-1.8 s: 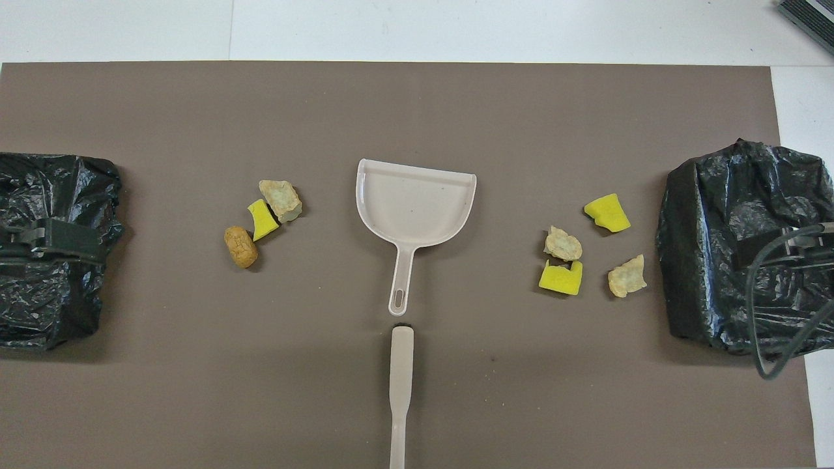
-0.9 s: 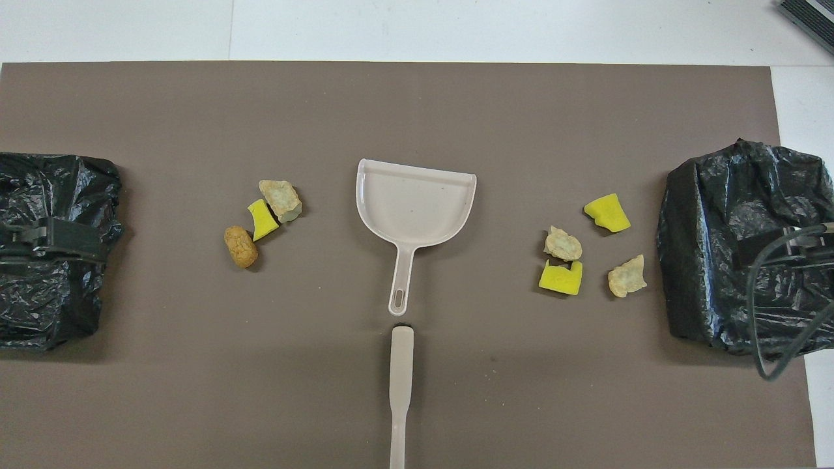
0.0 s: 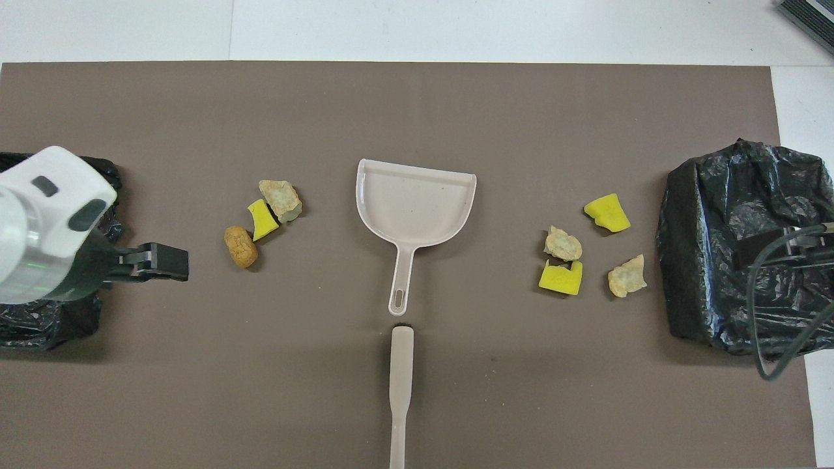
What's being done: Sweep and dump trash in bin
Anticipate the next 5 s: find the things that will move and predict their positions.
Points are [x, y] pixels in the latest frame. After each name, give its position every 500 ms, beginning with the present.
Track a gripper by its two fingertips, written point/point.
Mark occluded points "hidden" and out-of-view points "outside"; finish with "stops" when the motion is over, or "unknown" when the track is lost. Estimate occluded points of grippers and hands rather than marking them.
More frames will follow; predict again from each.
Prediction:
beige hand brush: [401, 397] [401, 397] [401, 397] [401, 397] [401, 397] [401, 397] [402, 398] [396, 402] [376, 397] [352, 380] [317, 365]
robot's left gripper: [185, 271]/[114, 280] [287, 280]/[224, 287] [348, 313]/[290, 316] [390, 352]/[338, 351] [412, 393]/[362, 389] [422, 428]/[373, 420] [408, 433]/[386, 429] [398, 437]/[384, 434] [379, 433]/[365, 432] [355, 408]/[340, 407] [321, 391]/[306, 390]
robot's right gripper: [819, 259]/[740, 261] [819, 259]/[740, 261] [800, 260]/[722, 265] [763, 259]/[690, 265] [739, 256]/[669, 263] [699, 265]/[633, 275] [679, 267]/[618, 277] [677, 270]/[616, 281] [663, 268]/[602, 279] [575, 260]/[517, 262] [512, 268]/[458, 267]

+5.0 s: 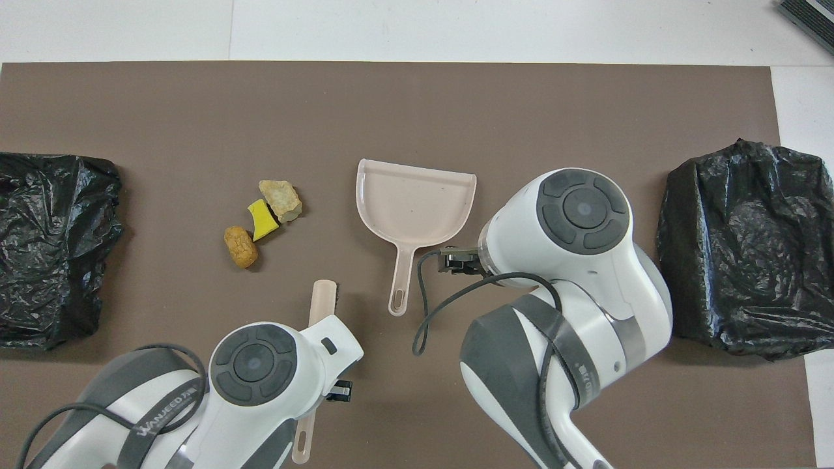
beige dustpan: [414, 219] [414, 219] [414, 219] [414, 219] [414, 221] [423, 219] [431, 231] [438, 242] [440, 244] [437, 242] [434, 241]
beige hand brush: [315, 365] [274, 337] [217, 283] [200, 272] [193, 273] [216, 281] [222, 279] [232, 280] [263, 289] [318, 302] [364, 315]
brown nugget: [240, 246] [240, 246] [240, 246] [240, 246] [240, 246] [246, 246] [254, 248] [262, 250] [287, 254] [339, 260] [379, 264]
yellow sponge scrap: [263, 219] [263, 219] [263, 219] [263, 219] [263, 219] [264, 220] [266, 222] [271, 224] [293, 227] [341, 232] [376, 233]
robot's left gripper: [319, 390]/[304, 389] [277, 363]/[262, 362] [215, 311]/[201, 311] [208, 299]/[194, 299] [192, 297]/[178, 298] [216, 307]/[203, 309] [236, 302]/[222, 304] [231, 303]/[218, 305] [270, 312]/[256, 313] [329, 325]/[315, 326] [375, 342]/[361, 343]
robot's right gripper: [511, 268]/[457, 267] [461, 275]/[410, 273] [434, 280]/[389, 279] [425, 281]/[393, 280] [422, 283]/[406, 283] [463, 275]/[447, 282] [484, 263]/[474, 277] [511, 249]/[508, 266] [509, 243]/[507, 260] [507, 239]/[505, 255] [502, 238]/[500, 255]

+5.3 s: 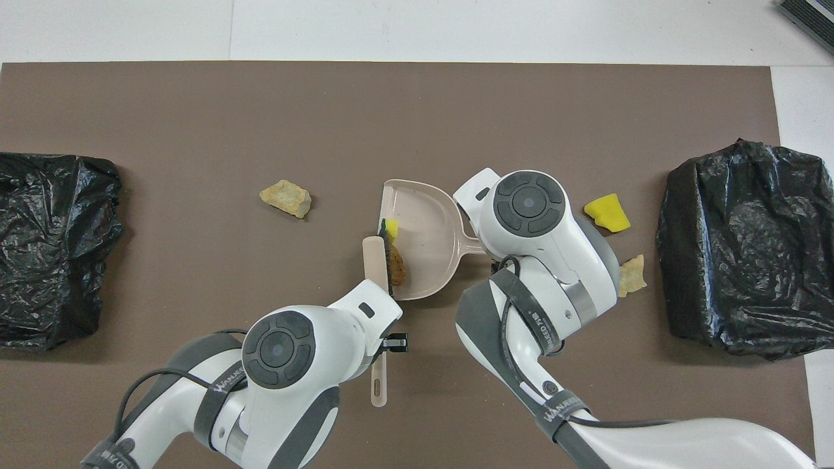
beige dustpan: [433, 241] [430, 241] [430, 241] [433, 242] [434, 242] [434, 242] [434, 242] [434, 242] [434, 242] [434, 234] [449, 216]
beige hand brush: [377, 315] [381, 301] [319, 261] [261, 244] [266, 251] [316, 274] [358, 295] [367, 302] [350, 300] [325, 310] [327, 331]
brown nugget: [394, 264] [404, 264] [403, 264] [408, 264] [409, 264] [411, 266] [414, 267] [417, 268] [417, 268] [416, 262] [429, 246]
yellow sponge scrap: [386, 229] [386, 226] [379, 228] [383, 229] [383, 229] [402, 230] [423, 231] [430, 231] [430, 231] [430, 224] [444, 206]
large beige chunk: [287, 198] [287, 198] [287, 198] [287, 198] [294, 199] [346, 220] [388, 238] [397, 242] [396, 240] [392, 231] [404, 214]
robot's left gripper: [387, 340]/[373, 340] [394, 330]/[380, 331] [326, 287]/[313, 288] [258, 269]/[245, 269] [268, 277]/[256, 277] [328, 301]/[316, 300] [363, 322]/[351, 320] [370, 327]/[358, 326] [355, 324]/[342, 322] [328, 338]/[315, 337] [326, 352]/[312, 353]
robot's right gripper: [500, 239]/[499, 255] [498, 239]/[497, 255] [498, 238]/[497, 254] [503, 234]/[502, 250] [504, 233]/[504, 249] [504, 233]/[503, 249] [504, 233]/[504, 250] [504, 234]/[504, 250] [505, 233]/[504, 249] [507, 231]/[506, 248] [517, 209]/[516, 225]

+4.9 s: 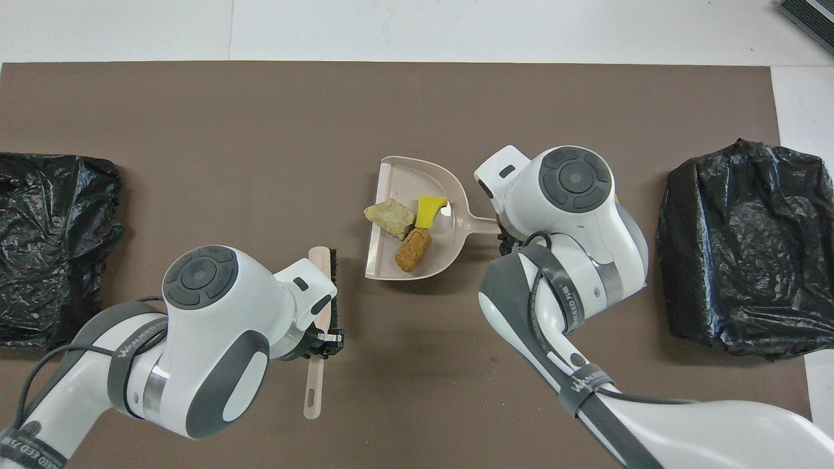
beige dustpan: [434, 220] [491, 206] [591, 206] [728, 196] [829, 243] [832, 271] [827, 269] [825, 262] hidden [829, 276] [763, 252]
beige hand brush: [318, 326] [350, 347] [376, 378] stops
brown nugget: [413, 249] [475, 238] [578, 239] [707, 233] [813, 275] [789, 292] [737, 309] [730, 311] stops
yellow sponge scrap: [430, 211] [485, 195] [581, 193] [716, 183] [827, 229] [822, 252] [829, 250] [825, 244] [812, 262] hidden [801, 266]
large beige chunk: [390, 218] [446, 206] [545, 208] [676, 196] [780, 235] [758, 259] [759, 257] [758, 261] [757, 262] [757, 262] hidden
robot's left gripper: [324, 350]/[310, 350] [360, 370]/[345, 372] [385, 402]/[371, 402] [380, 407]/[366, 407] [381, 409]/[367, 409] [389, 400]/[351, 402] [356, 336]/[307, 350] [277, 289]/[228, 305] [197, 284]/[145, 293] [157, 269]/[101, 274] [125, 252]/[60, 255]
robot's right gripper: [507, 219]/[505, 235] [571, 194]/[572, 211] [677, 184]/[680, 202] [828, 186]/[829, 205] outside outside outside outside outside outside outside

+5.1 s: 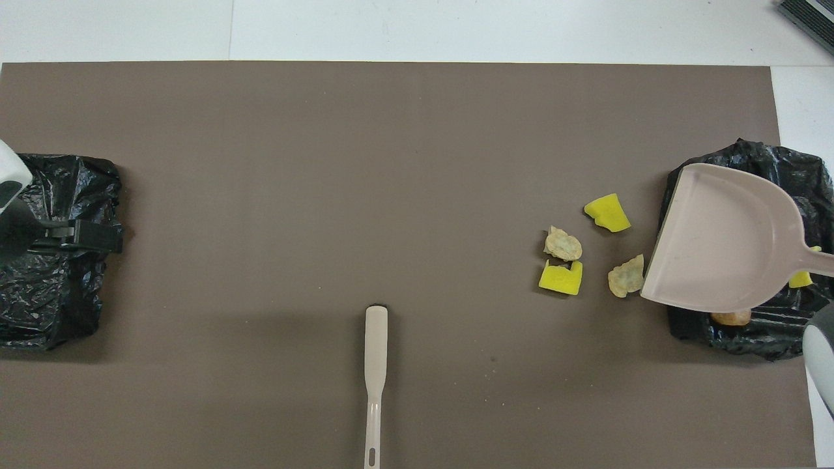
beige dustpan: [742, 244] [660, 211] [568, 194] [467, 194] [417, 189] [405, 185] stops
robot's left gripper: [115, 245]/[48, 247] [99, 240]/[28, 241] [94, 235]/[21, 237] [77, 237]/[1, 239] stops
robot's right gripper: outside [746, 273]/[728, 285] [608, 260]/[588, 264] [482, 260]/[464, 261] [418, 249]/[402, 248] [412, 242]/[380, 240] [421, 233]/[368, 231] [447, 269]/[389, 268] [445, 330]/[385, 326] [420, 365]/[364, 362] [406, 394]/[353, 391]

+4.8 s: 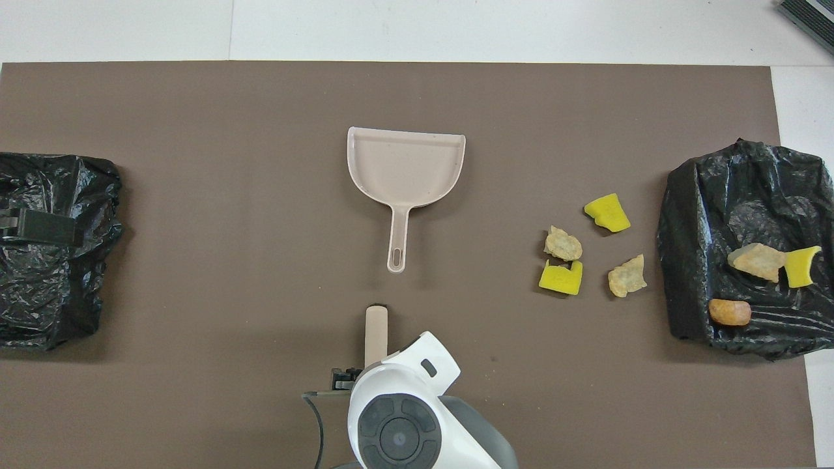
beige hand brush: [375, 380] [375, 380] [375, 380] [376, 382] [388, 381] [450, 362] [539, 338] [613, 321] [640, 312] [612, 300] [587, 287]
small beige chunk: [563, 244] [563, 244] [563, 244] [563, 244] [563, 244] [563, 244] [563, 244] [563, 244] [563, 244] [555, 242] [534, 245]
small beige chunk: [627, 276] [627, 276] [627, 276] [627, 276] [627, 276] [627, 276] [627, 276] [627, 276] [627, 277] [595, 272] [561, 267]
yellow sponge scrap: [562, 278] [562, 278] [562, 278] [562, 278] [562, 278] [562, 278] [562, 278] [562, 278] [562, 278] [552, 281] [539, 293]
robot's left gripper: [74, 237]/outside [74, 237]/outside [74, 237]/outside [74, 238]/outside [135, 241]/[62, 234] [212, 218]/[145, 212] [287, 194]/[227, 193] [378, 214]/[326, 212] [415, 224]/[366, 223] [424, 241]/[380, 238] [401, 243]/[390, 241]
robot's right gripper: [411, 379]/[357, 375] [401, 408]/[350, 406] [399, 414]/[361, 412] [388, 413]/[372, 412] [385, 415]/[371, 414] [448, 401]/[433, 397] [546, 363]/[531, 357] [631, 342]/[615, 337] [653, 340]/[639, 336] [620, 326]/[606, 326] [604, 315]/[590, 318]

